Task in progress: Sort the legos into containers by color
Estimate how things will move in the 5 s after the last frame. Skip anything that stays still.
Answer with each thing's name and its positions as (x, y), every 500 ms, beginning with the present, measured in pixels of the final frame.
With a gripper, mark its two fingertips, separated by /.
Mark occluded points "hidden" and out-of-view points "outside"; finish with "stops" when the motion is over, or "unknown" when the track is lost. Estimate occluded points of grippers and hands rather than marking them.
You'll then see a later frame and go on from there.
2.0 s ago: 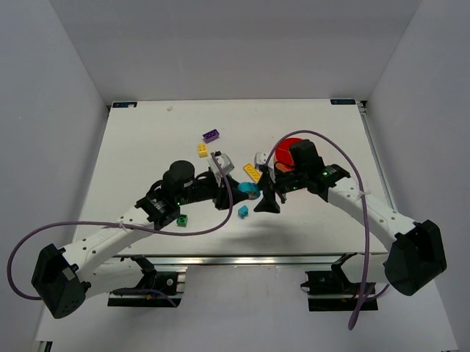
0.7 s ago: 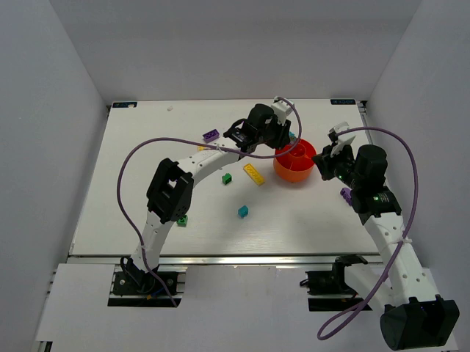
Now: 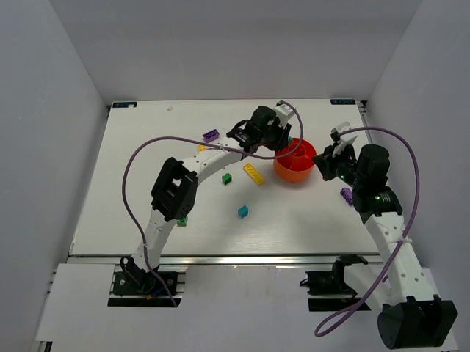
robot's left gripper: (280, 139)/(287, 144) (279, 139)/(288, 145) (285, 137)/(285, 137) (228, 149)/(245, 161) (193, 180)/(214, 192) (190, 181)/(211, 193) stops
robot's right gripper: (313, 157)/(313, 157) (313, 157)/(313, 157) (308, 162)/(315, 158) (296, 183)/(307, 167) (303, 183)/(316, 170) (332, 175)/(345, 172) (333, 180)/(355, 177) (337, 183)/(356, 177) (338, 186)/(354, 181) stops

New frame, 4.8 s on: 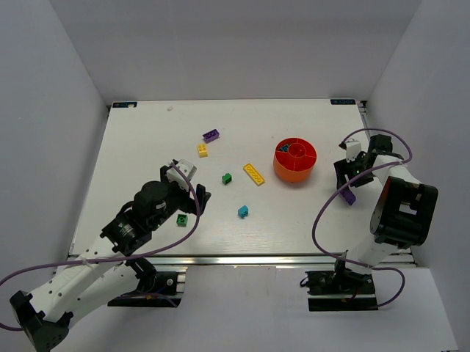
robot's left gripper: (188, 180)/(210, 193) (188, 182)/(210, 194) (187, 182)/(209, 194) (187, 182)/(209, 194) (187, 181)/(209, 194) (186, 181)/(209, 193) (186, 181)/(209, 193) (187, 182)/(210, 194) (237, 162)/(252, 172) (272, 143)/(281, 149) (268, 150)/(278, 158)
robot's right gripper: (338, 188)/(353, 183) (339, 189)/(354, 183) (339, 190)/(354, 184) (338, 189)/(353, 183) (338, 190)/(353, 184) (339, 189)/(354, 182) (341, 183)/(356, 176) (332, 184)/(345, 176) (327, 181)/(337, 173) (322, 181)/(328, 176) (321, 180)/(328, 174)

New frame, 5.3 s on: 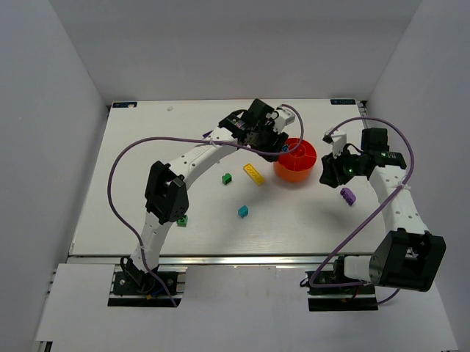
small teal brick: (243, 212) (243, 212) (243, 212) (243, 212) hidden hidden hidden hidden hidden (292, 140) (291, 141)
robot's left gripper: (267, 151)/(278, 159) (267, 150)/(278, 159) (234, 171)/(245, 179) (236, 193)/(248, 205) (239, 203)/(250, 213) (241, 208)/(245, 211) (272, 143)/(277, 146) (278, 138)/(283, 141) (283, 137)/(288, 140) (282, 138)/(291, 144) (272, 132)/(272, 132)
robot's right gripper: (320, 181)/(327, 175) (318, 181)/(325, 176) (303, 197)/(310, 184) (295, 187)/(302, 177) (305, 176)/(314, 168) (306, 177)/(315, 170) (317, 169)/(317, 169) (317, 169)/(317, 169) (317, 170)/(317, 170) (317, 170)/(317, 170) (311, 175)/(321, 168)

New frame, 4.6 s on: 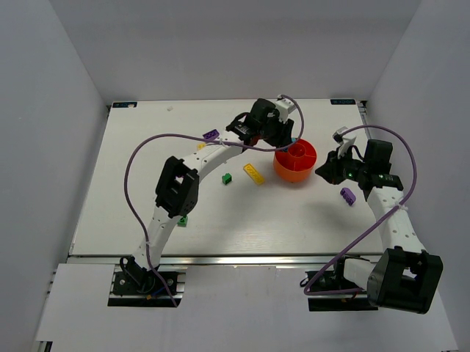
rounded purple brick: (348, 196) (348, 196) (348, 196) (347, 197) (347, 198) (344, 192) (317, 162) (313, 136) (311, 134) (309, 136) (308, 151)
robot's left gripper: (282, 137)/(292, 143) (253, 133)/(262, 139) (211, 169)/(230, 182) (207, 165)/(226, 177) stops
robot's right gripper: (316, 170)/(318, 169) (311, 178)/(324, 169) (325, 175)/(339, 170) (337, 190)/(353, 184) (338, 200)/(351, 194) (342, 194)/(347, 192) (313, 166)/(315, 161) (310, 138)/(314, 134) (306, 137)/(311, 135) (305, 139)/(309, 137) (304, 143)/(311, 139)

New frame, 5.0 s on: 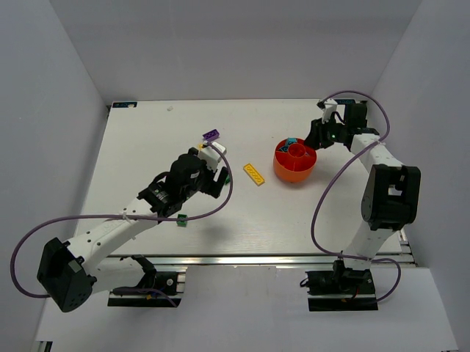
rectangular purple brick: (211, 136) hidden (211, 136) (211, 136) hidden (222, 121) (225, 174) (220, 175) hidden hidden hidden
robot's left gripper: (204, 167)/(224, 179) (209, 152)/(227, 160) (207, 131)/(222, 141) (204, 127)/(217, 137) (209, 133)/(214, 137) (218, 122)/(224, 127) (225, 172)/(230, 178) (218, 173)/(223, 179) (217, 174)/(223, 181) (219, 176)/(225, 183) (217, 174)/(228, 186)
robot's right gripper: (305, 142)/(311, 139) (311, 150)/(322, 138) (311, 163)/(319, 145) (311, 164)/(318, 145) (310, 163)/(318, 146) (302, 153)/(302, 153) (257, 161)/(261, 153) (226, 170)/(229, 169) (222, 174)/(226, 174) (219, 178)/(222, 178) (219, 178)/(220, 178)

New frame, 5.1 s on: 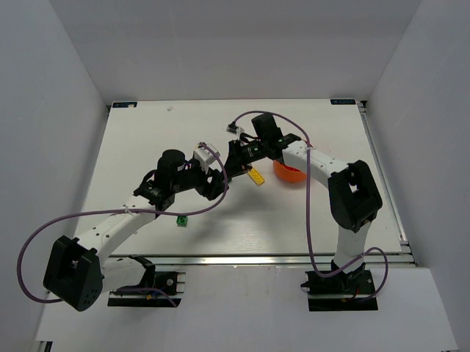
rectangular purple brick: hidden (249, 153) (305, 122) (320, 133) (318, 139) (317, 137) (312, 140) (309, 150) (310, 151) hidden hidden
robot's left gripper: (217, 173)/(229, 187) (200, 160)/(219, 175) (179, 175)/(202, 184) (174, 174)/(197, 182) (174, 175)/(197, 183) (174, 175)/(197, 183) (174, 175)/(197, 183) (176, 178)/(199, 184) (190, 188)/(192, 188) (177, 201)/(198, 199) (173, 213)/(194, 210)
robot's right gripper: (219, 178)/(220, 178) (248, 152)/(250, 152) (308, 120)/(311, 119) (323, 130)/(327, 130) (318, 140)/(322, 139) (322, 130)/(326, 130) (315, 138)/(318, 137) (306, 144)/(318, 141) (298, 147)/(300, 144) (282, 171)/(287, 159) (283, 170)/(290, 158)

